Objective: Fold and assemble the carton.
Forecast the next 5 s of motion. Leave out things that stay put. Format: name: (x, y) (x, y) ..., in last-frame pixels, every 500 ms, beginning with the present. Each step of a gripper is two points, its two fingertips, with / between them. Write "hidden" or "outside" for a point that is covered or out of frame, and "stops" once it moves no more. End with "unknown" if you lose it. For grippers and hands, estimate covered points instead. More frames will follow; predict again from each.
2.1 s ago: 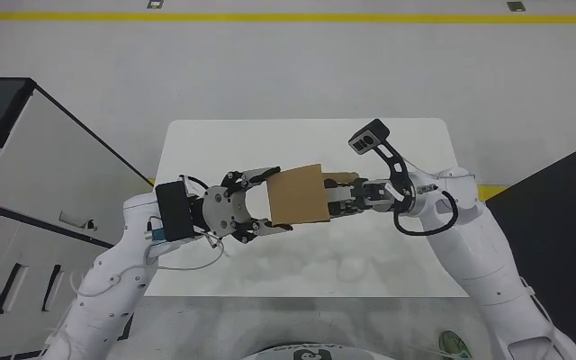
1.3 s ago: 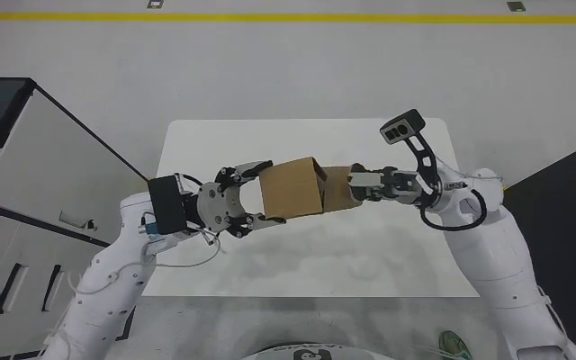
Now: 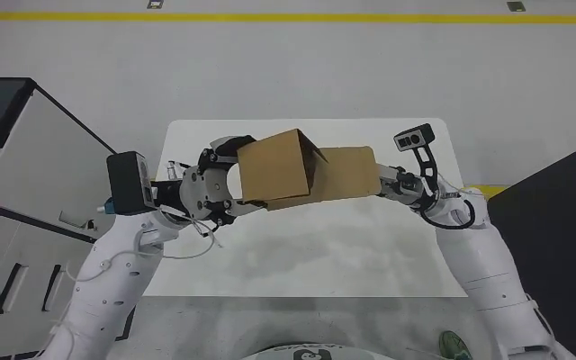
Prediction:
brown cardboard carton: (300, 171) (305, 175) (309, 180) (310, 183) (308, 183) (304, 186) (301, 189) (299, 192) stops
left gripper: (253, 138)/(267, 205) (260, 142)/(273, 208) (267, 149)/(279, 214) (272, 155)/(284, 218) (275, 157)/(288, 217) (278, 160)/(291, 218) (281, 164)/(293, 220) (282, 166)/(293, 223) stops
right gripper: (362, 176)/(369, 174) (368, 175)/(374, 173) (370, 177)/(377, 174) (365, 178)/(371, 175) (352, 178)/(359, 175) (340, 178)/(343, 177) (331, 181)/(333, 180) (328, 184)/(328, 183) (327, 186)/(327, 184) stops

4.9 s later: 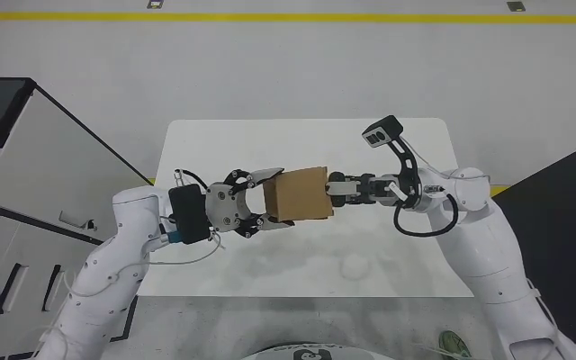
brown cardboard carton: (298, 193) (296, 193) (293, 191) (293, 194) (293, 194) (294, 195) (294, 195) (291, 191) (284, 183) (270, 159) (275, 160)
left gripper: (284, 169)/(295, 224) (282, 168)/(293, 224) (278, 166)/(290, 221) (280, 169)/(291, 224) (280, 169)/(291, 225) (280, 169)/(291, 225) (281, 170)/(292, 225) (275, 165)/(287, 219) (264, 156)/(278, 209) (240, 129)/(261, 181) (242, 130)/(262, 178)
right gripper: (327, 189)/(326, 188) (329, 188)/(331, 186) (329, 189)/(327, 187) (321, 192)/(318, 191) (320, 193)/(317, 192) (320, 193)/(316, 192) (320, 193)/(317, 192) (323, 187)/(330, 187) (329, 175)/(352, 178) (343, 148)/(362, 157) (332, 145)/(346, 173)

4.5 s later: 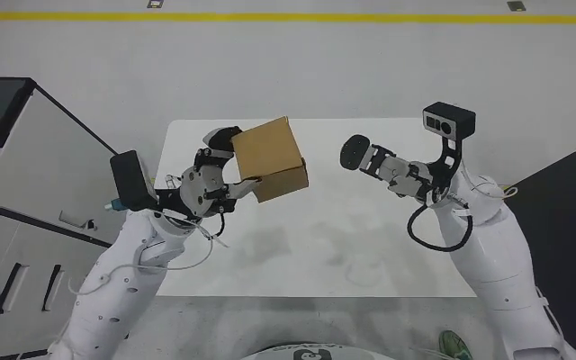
brown cardboard carton: (270, 159) (275, 160) (280, 161) (284, 161) (284, 162) (284, 163) (285, 165) (285, 168) (290, 169) (298, 168) (306, 167)
left gripper: (240, 129)/(261, 181) (242, 130)/(262, 178) (244, 131)/(264, 176) (246, 133)/(265, 175) (247, 133)/(266, 175) (248, 134)/(266, 176) (249, 136)/(266, 178) (249, 138)/(266, 180) (239, 134)/(262, 181) (221, 127)/(255, 181) (203, 120)/(248, 181)
right gripper: (343, 148)/(362, 157) (332, 145)/(346, 173) (321, 143)/(331, 188) (313, 141)/(320, 199) (311, 139)/(317, 200) (309, 138)/(315, 202) (308, 142)/(313, 202) (308, 145)/(311, 202) (312, 146)/(314, 201) (320, 145)/(319, 199) (328, 144)/(325, 198)

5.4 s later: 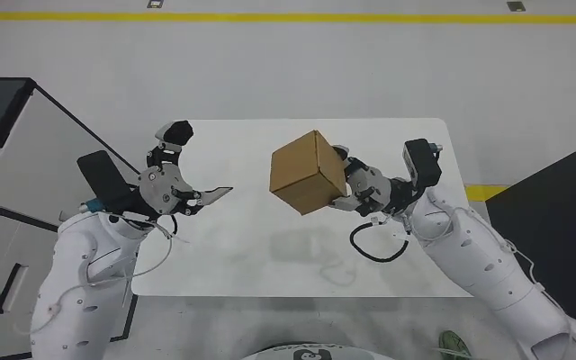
brown cardboard carton: (308, 172) (300, 175) (302, 169) (304, 157) (299, 146) (292, 141) (287, 134) (292, 131) (293, 127) (309, 125) (362, 113)
left gripper: (185, 121)/(233, 188) (185, 121)/(233, 188) (151, 123)/(199, 193) (138, 123)/(186, 193) stops
right gripper: (330, 147)/(328, 204) (320, 143)/(320, 212) (322, 138)/(322, 210) (319, 125)/(321, 196) (312, 112)/(316, 184) (304, 103)/(311, 177) (294, 96)/(306, 166) (304, 94)/(314, 169) (316, 84)/(322, 172) (338, 86)/(342, 171) (387, 105)/(405, 159)

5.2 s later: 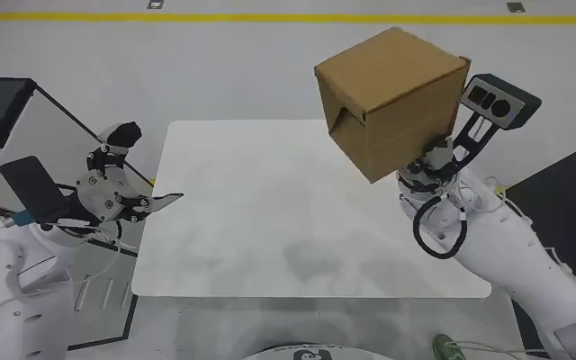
brown cardboard carton: (391, 101) (364, 174) (344, 174) (324, 176) (319, 186) (330, 192) (334, 189) (326, 179) (323, 161) (317, 144) (314, 134)
right gripper: (396, 112)/(435, 141) (373, 180)/(429, 186) (353, 181)/(406, 177) (336, 179)/(383, 175) (339, 171)/(371, 198) (355, 159)/(378, 221) (361, 145)/(369, 236) (353, 138)/(348, 227) (352, 132)/(345, 208) (337, 137)/(336, 177) (329, 146)/(331, 152)

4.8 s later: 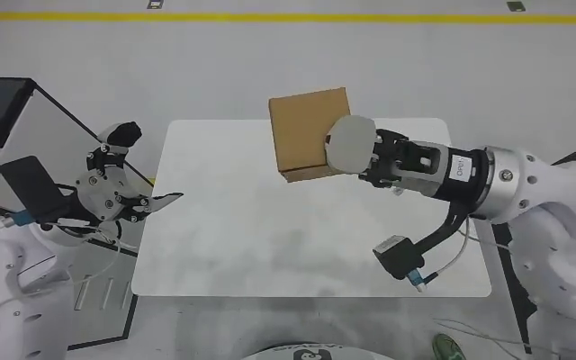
brown cardboard carton: (312, 134) (315, 136) (310, 144) (300, 150) (295, 149) (293, 151) (298, 163) (329, 140) (350, 134) (350, 130) (334, 129)
right gripper: (326, 141)/(328, 157) (333, 153)/(333, 147) (330, 166)/(331, 147) (324, 178)/(328, 148) (327, 166)/(327, 164) (331, 154)/(326, 183) (337, 139)/(323, 210) (387, 121)/(328, 201) (387, 130)/(365, 183) (366, 146)/(380, 165) (333, 161)/(376, 151)

